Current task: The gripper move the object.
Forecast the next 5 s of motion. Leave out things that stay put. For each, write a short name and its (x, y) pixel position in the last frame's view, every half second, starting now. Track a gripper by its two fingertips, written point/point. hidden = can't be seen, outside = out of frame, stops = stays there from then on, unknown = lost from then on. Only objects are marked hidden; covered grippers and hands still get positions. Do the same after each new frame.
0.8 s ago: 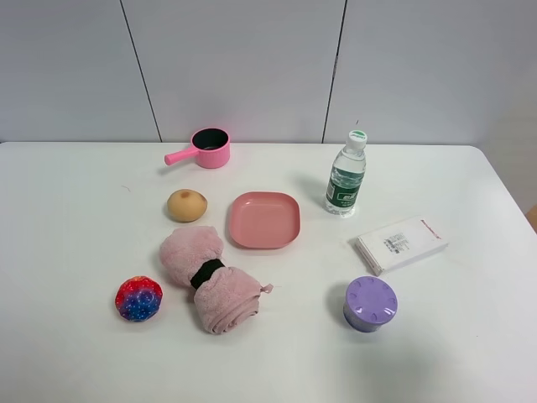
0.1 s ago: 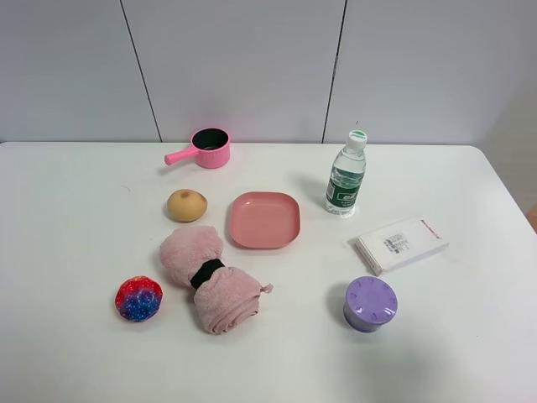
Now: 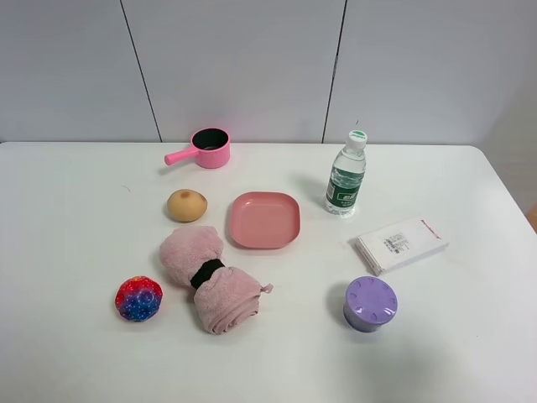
tan squishy bun: (187, 206) (187, 206) (187, 206) (187, 206) (187, 206) (187, 206) (187, 206) (187, 206) (182, 192) (221, 172) (264, 169)
black robot gripper: outside outside (35, 158)/(37, 146) (102, 167)/(102, 155) (169, 176)/(168, 164) (190, 193)/(184, 178) (196, 211)/(184, 192) (196, 213)/(186, 200) (191, 201)/(181, 188) (230, 190)/(219, 173) (273, 197)/(263, 175)

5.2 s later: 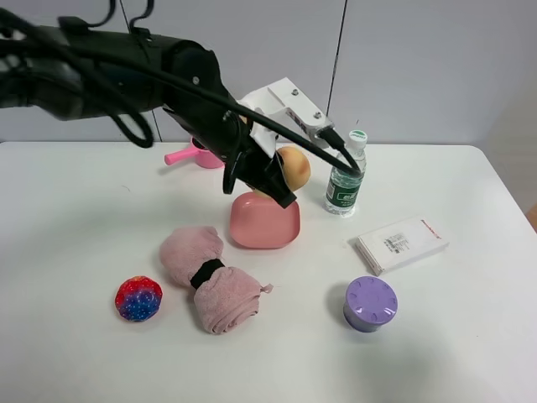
tan squishy bun: (280, 171) (288, 173) (273, 201) (267, 212) stops
black robot gripper: (289, 203)/(279, 181) (302, 196)/(291, 177) (289, 217)/(277, 201) (279, 230)/(268, 211) (279, 174)/(277, 157) (129, 67)/(131, 54) outside outside outside outside outside

